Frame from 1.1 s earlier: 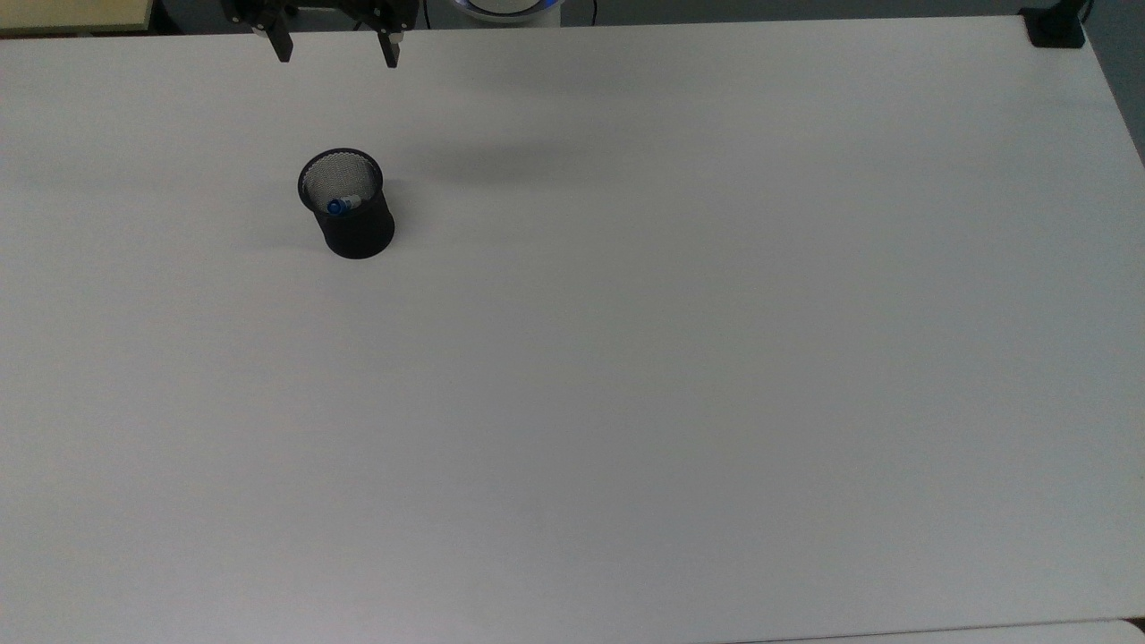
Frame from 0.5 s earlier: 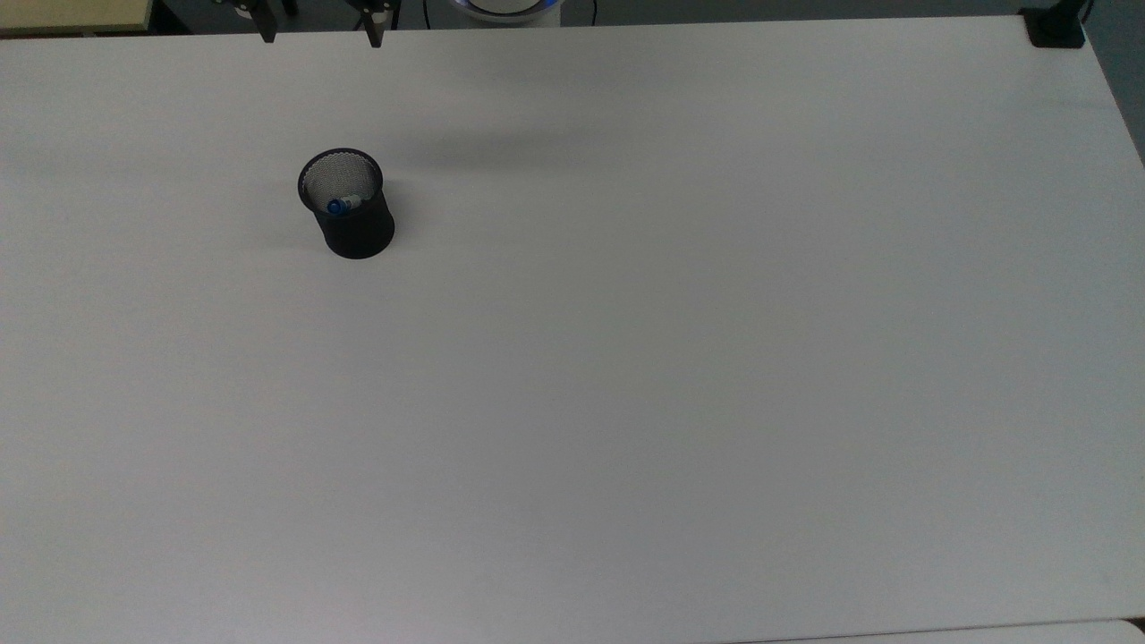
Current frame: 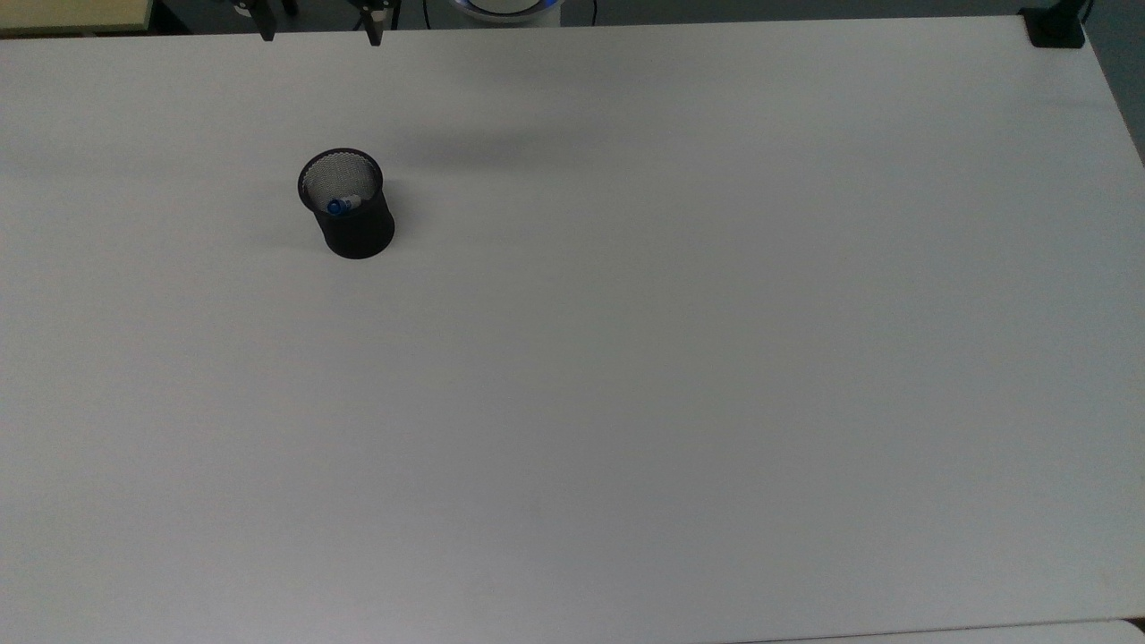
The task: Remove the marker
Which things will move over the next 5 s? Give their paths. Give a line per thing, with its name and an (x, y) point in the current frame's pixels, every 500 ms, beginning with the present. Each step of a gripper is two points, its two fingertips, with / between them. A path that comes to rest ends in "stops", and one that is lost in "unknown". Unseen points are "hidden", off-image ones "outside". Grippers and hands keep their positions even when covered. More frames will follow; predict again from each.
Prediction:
blue and white marker: (352, 204) (352, 204) (352, 204) (352, 204) (352, 204) (352, 204) (352, 204) (353, 205) (354, 209) (346, 193) (336, 167)
gripper: (277, 35)/(373, 40) (277, 35)/(373, 40) (281, 39)/(377, 43) (301, 68)/(395, 68) (321, 127)/(399, 125) (309, 167)/(380, 166) (307, 200)/(369, 199) (321, 206)/(361, 206) (333, 207)/(348, 207) (299, 185)/(316, 185) (296, 141)/(315, 141)

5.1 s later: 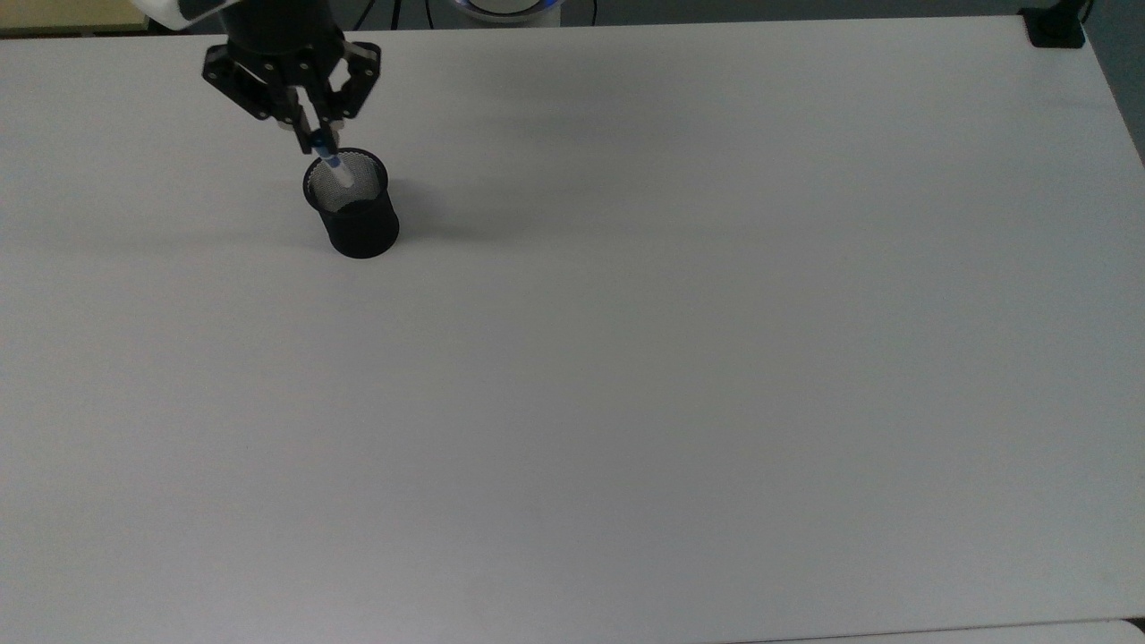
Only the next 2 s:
blue and white marker: (335, 163) (445, 199) hidden hidden (513, 236)
gripper: (318, 148)/(337, 148) (439, 213)/(456, 212) (510, 232)/(525, 230) (506, 242)/(546, 236) (418, 184)/(508, 183)

